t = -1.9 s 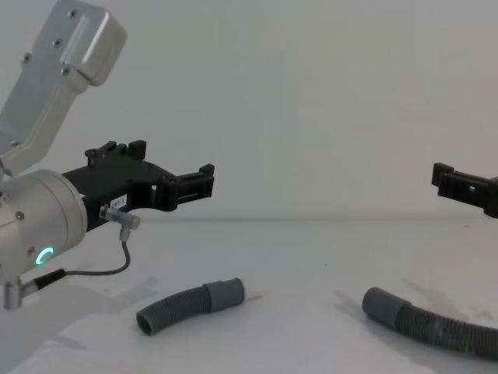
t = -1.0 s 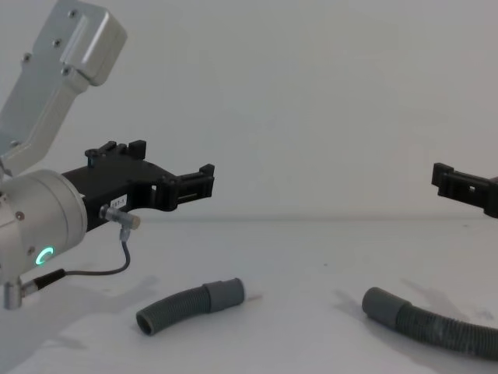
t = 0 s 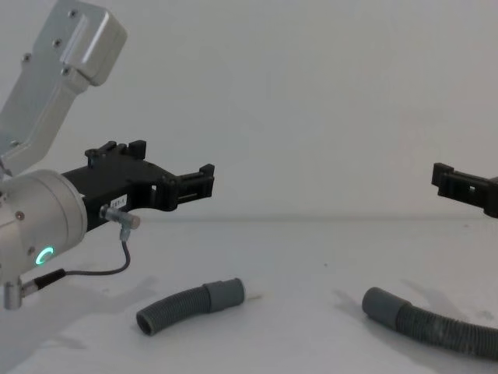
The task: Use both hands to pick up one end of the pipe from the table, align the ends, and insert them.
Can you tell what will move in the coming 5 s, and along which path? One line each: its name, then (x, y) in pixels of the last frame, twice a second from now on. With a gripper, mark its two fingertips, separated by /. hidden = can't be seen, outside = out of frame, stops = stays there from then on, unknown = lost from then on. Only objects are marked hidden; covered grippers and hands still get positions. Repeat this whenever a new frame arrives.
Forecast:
robot's left gripper: (143, 149)/(208, 175) (143, 149)/(208, 175) (144, 149)/(208, 175) (143, 149)/(208, 175) (144, 149)/(208, 175) (146, 150)/(210, 176) (158, 165)/(215, 194) (143, 202)/(189, 237) (155, 226)/(193, 264) (178, 259)/(212, 304) (180, 277)/(214, 326)
robot's right gripper: (437, 176)/outside (437, 176)/outside (437, 176)/outside (437, 176)/outside (437, 176)/outside (435, 177)/outside (412, 187)/(476, 172) (400, 212)/(461, 194) (402, 236)/(461, 217) (403, 270)/(461, 248) (386, 299)/(442, 275)

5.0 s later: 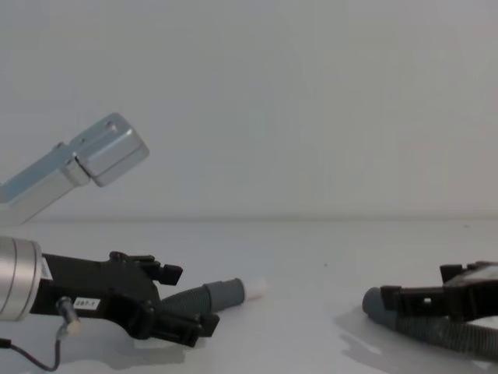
long gray corrugated hose: (434, 327) (434, 327) (434, 327) (434, 327) (434, 329) (433, 332) (430, 337) stops
robot's left gripper: (180, 277)/(214, 326) (182, 282)/(216, 332) (175, 280)/(212, 325) (161, 287)/(201, 324) (159, 296)/(198, 331) (158, 298)/(197, 333) (160, 301)/(196, 333) (161, 302)/(194, 332) (163, 304)/(193, 331) (164, 306)/(191, 329) (166, 307)/(188, 327)
robot's right gripper: (386, 299)/(442, 275) (384, 327)/(439, 301) (382, 336)/(436, 310) (378, 336)/(432, 313) (380, 334)/(431, 314) (392, 328)/(420, 318) (401, 325)/(415, 320) stops

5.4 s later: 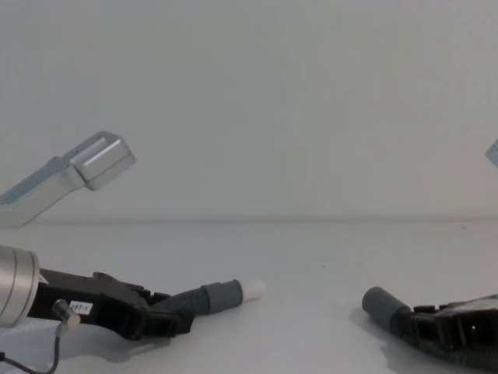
gray hose with white connector: (198, 303) (198, 303) (197, 303) (202, 276) (208, 248) (213, 221) (217, 212) (220, 203) (223, 196) stops
long gray corrugated hose: (430, 337) (430, 337) (430, 337) (432, 304) (435, 270) (438, 236) (421, 234) (405, 232) (389, 230) (383, 225) (381, 221)
robot's left gripper: (167, 308)/(186, 326) (168, 310)/(184, 324) (169, 311)/(182, 323) (168, 304)/(181, 316) (174, 265)/(186, 280) (183, 224)/(193, 242) (191, 196)/(198, 219) (193, 187)/(198, 213) stops
robot's right gripper: (401, 325)/(415, 320) (401, 325)/(415, 320) (401, 325)/(415, 320) (404, 312)/(418, 306) (418, 262)/(432, 254) (422, 237)/(434, 225) (407, 247)/(415, 230) (389, 251)/(394, 231) (369, 240)/(374, 219) (362, 236)/(366, 214) (364, 230)/(369, 209)

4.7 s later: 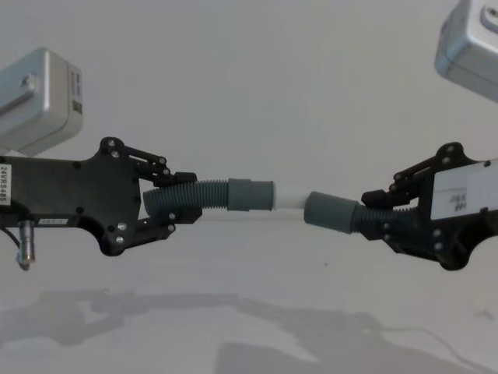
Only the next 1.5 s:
long gray corrugated hose: (382, 223) (381, 221) (373, 213) (371, 205)
robot's right gripper: (363, 233)/(367, 211) (362, 231)/(366, 210) (353, 225)/(357, 203) (352, 215)/(357, 193)

